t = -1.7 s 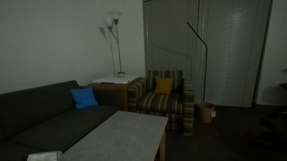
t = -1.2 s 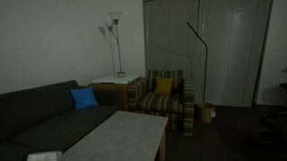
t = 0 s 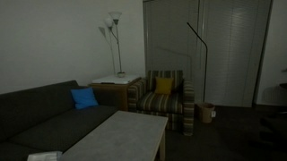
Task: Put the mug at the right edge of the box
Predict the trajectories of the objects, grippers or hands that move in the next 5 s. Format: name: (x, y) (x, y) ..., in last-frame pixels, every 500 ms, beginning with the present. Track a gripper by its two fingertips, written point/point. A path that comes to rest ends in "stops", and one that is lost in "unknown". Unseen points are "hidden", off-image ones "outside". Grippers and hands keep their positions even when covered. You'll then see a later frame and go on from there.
gripper: outside outside outside outside outside (19, 126)/outside (23, 132)/outside (33, 149)/outside outside outside outside

